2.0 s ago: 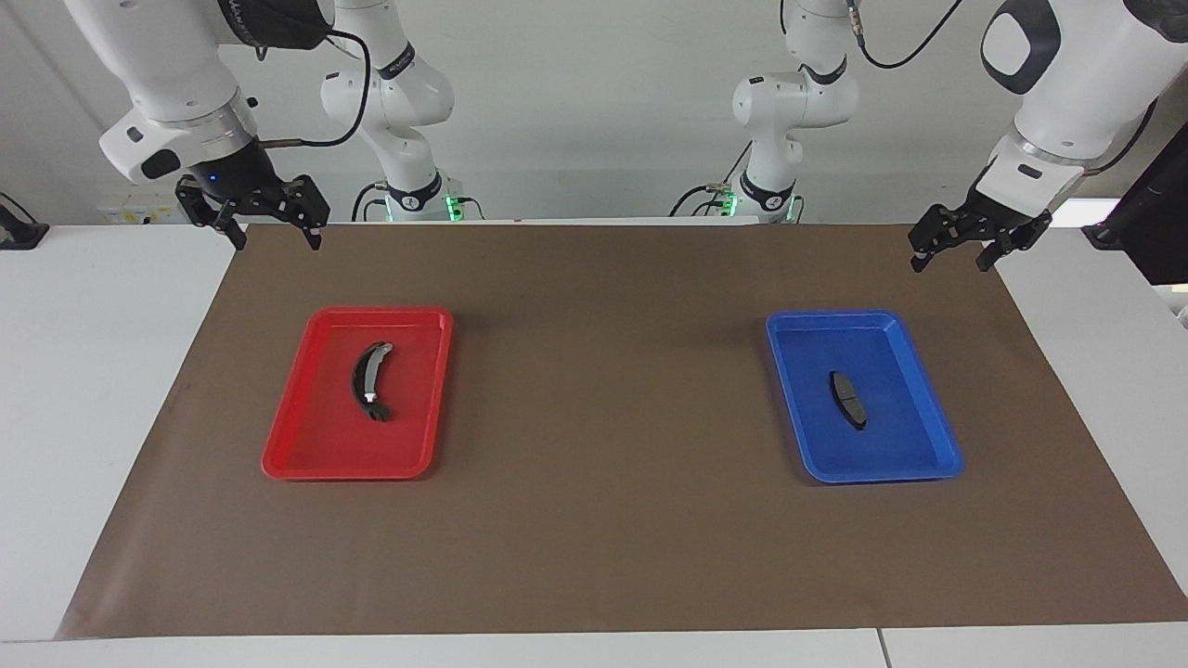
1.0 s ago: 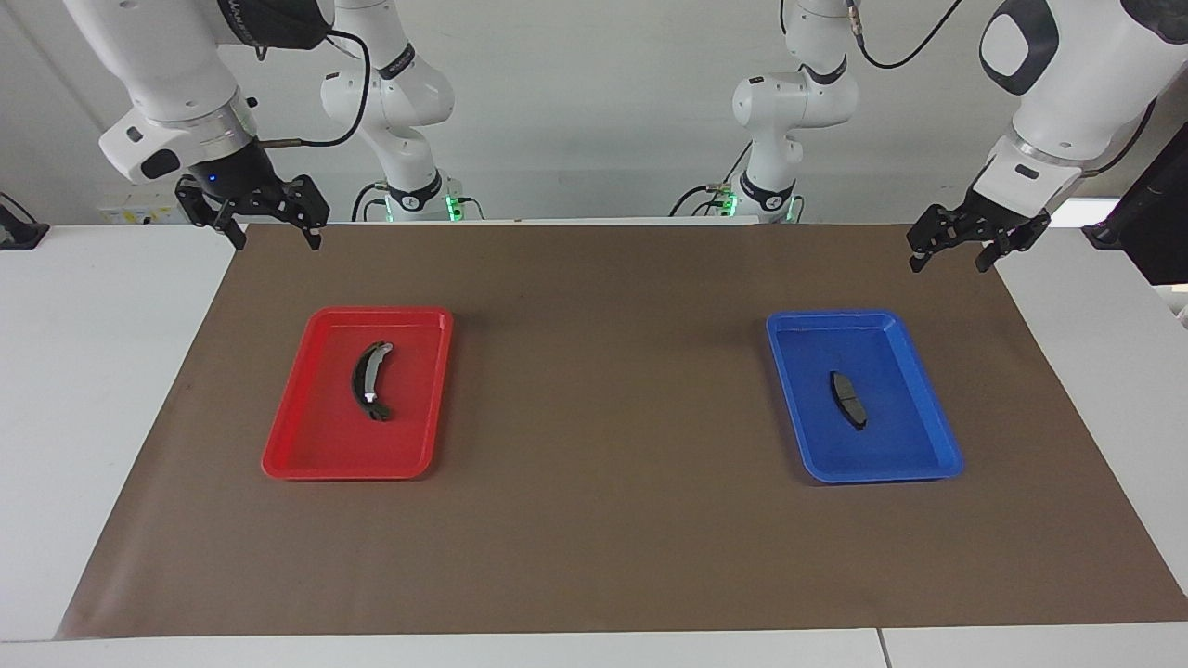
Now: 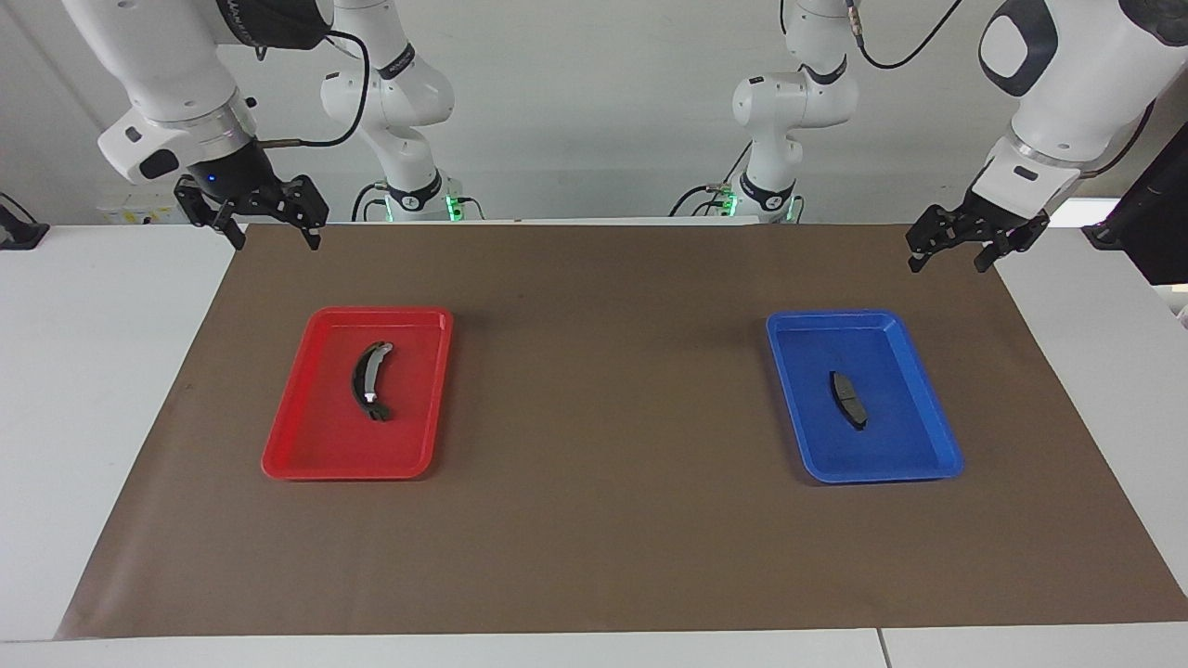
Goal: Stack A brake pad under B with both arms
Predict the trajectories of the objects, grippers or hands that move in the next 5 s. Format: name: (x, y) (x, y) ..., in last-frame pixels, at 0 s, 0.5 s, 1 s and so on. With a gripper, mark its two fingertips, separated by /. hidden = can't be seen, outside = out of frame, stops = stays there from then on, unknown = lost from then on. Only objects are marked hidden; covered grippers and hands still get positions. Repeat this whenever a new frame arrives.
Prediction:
small flat dark brake pad: (848, 399) (848, 399) (848, 399) (848, 399) (848, 399) (849, 399) (852, 401) (839, 395) (704, 385) (644, 393) (626, 395)
robot's left gripper: (920, 266)/(984, 264) (916, 268)/(980, 267) (886, 315)/(944, 313) (843, 369)/(895, 367) (833, 387)/(882, 385) (834, 402)/(876, 398) (846, 401)/(867, 399) (828, 391)/(851, 391) (687, 378)/(708, 380) (614, 391)/(634, 393) (627, 398)/(674, 401)
robot's right gripper: (242, 244)/(312, 244) (242, 244)/(312, 244) (242, 244)/(312, 244) (242, 244)/(312, 244) (242, 244)/(312, 244) (242, 244)/(312, 244) (242, 244)/(312, 244) (242, 244)/(312, 244) (257, 285)/(324, 285) (319, 362)/(375, 359) (341, 386)/(391, 382)

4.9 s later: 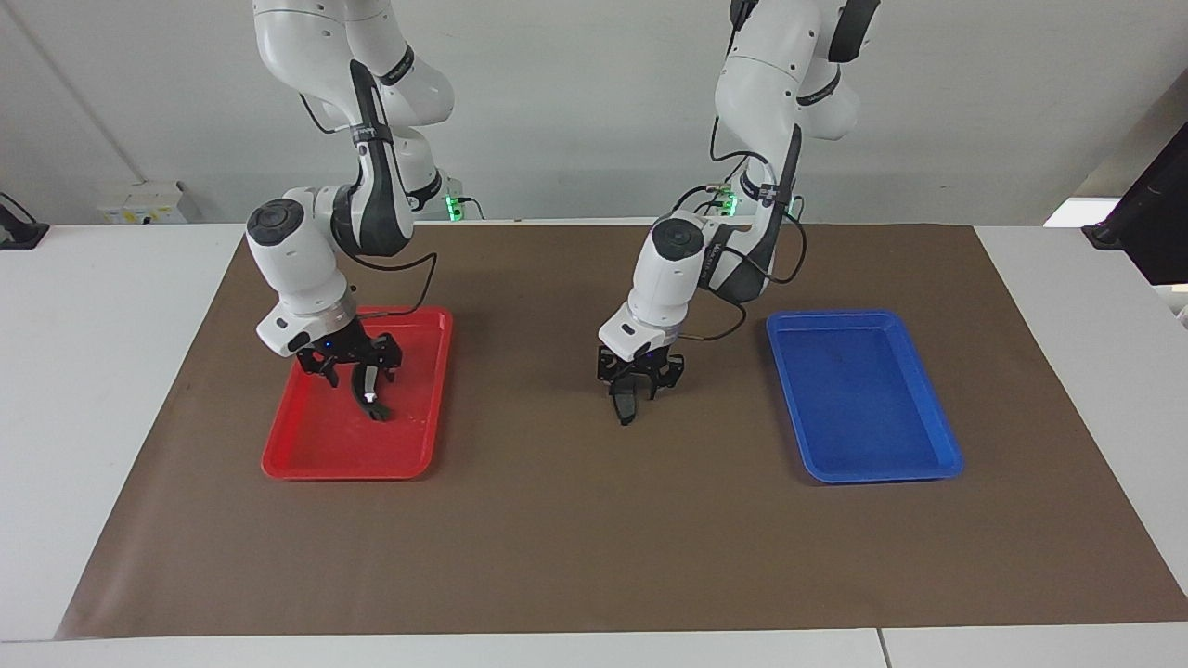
curved black and silver brake pad: (371, 380) (371, 380) (376, 376) (449, 372) (541, 372) (589, 376) (616, 380) (621, 384) stops
robot's left gripper: (615, 393)/(651, 397) (717, 386)/(770, 389) (852, 335)/(912, 344) (910, 270)/(973, 275) (922, 256)/(985, 260) stops
robot's right gripper: (337, 383)/(389, 380) (345, 388)/(394, 383) (361, 385)/(383, 381) (391, 380)/(415, 376) (533, 377)/(557, 375) (586, 390)/(609, 389) (600, 389)/(623, 387) (602, 391)/(625, 389) (603, 393)/(626, 391) (593, 392)/(634, 388) (557, 400)/(610, 397)

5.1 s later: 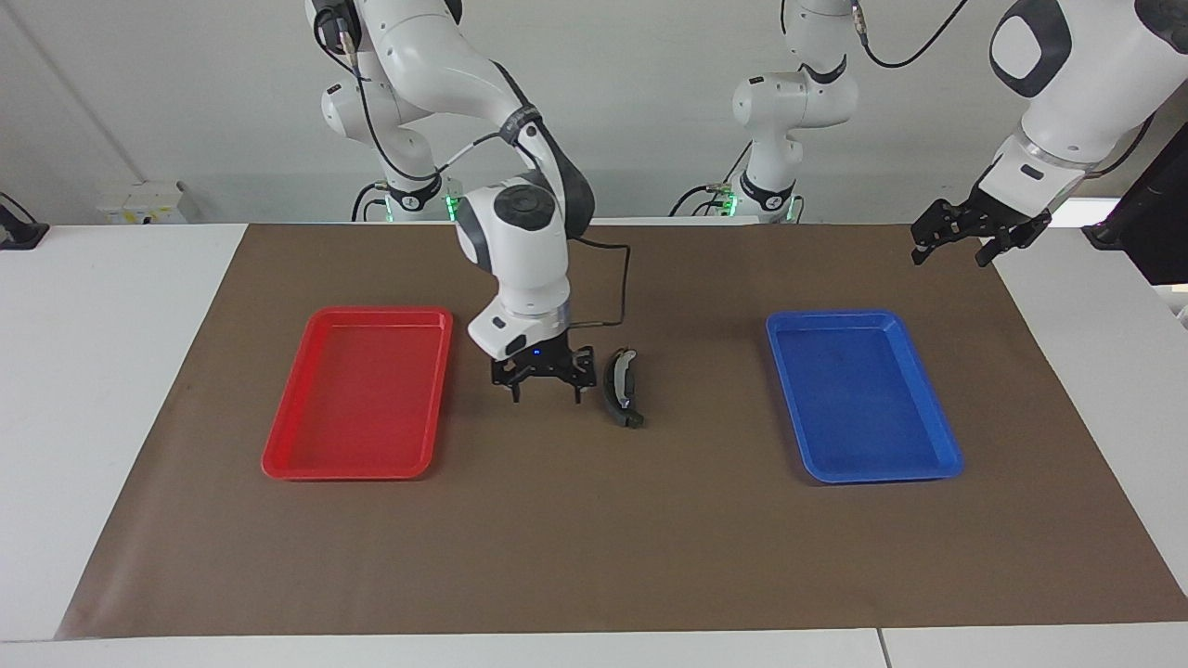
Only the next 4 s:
robot's right gripper: (520, 399)/(576, 401) (379, 351)/(440, 360) (240, 284)/(305, 293) (233, 253)/(300, 261) (230, 243)/(299, 250) (243, 234)/(310, 241) stops

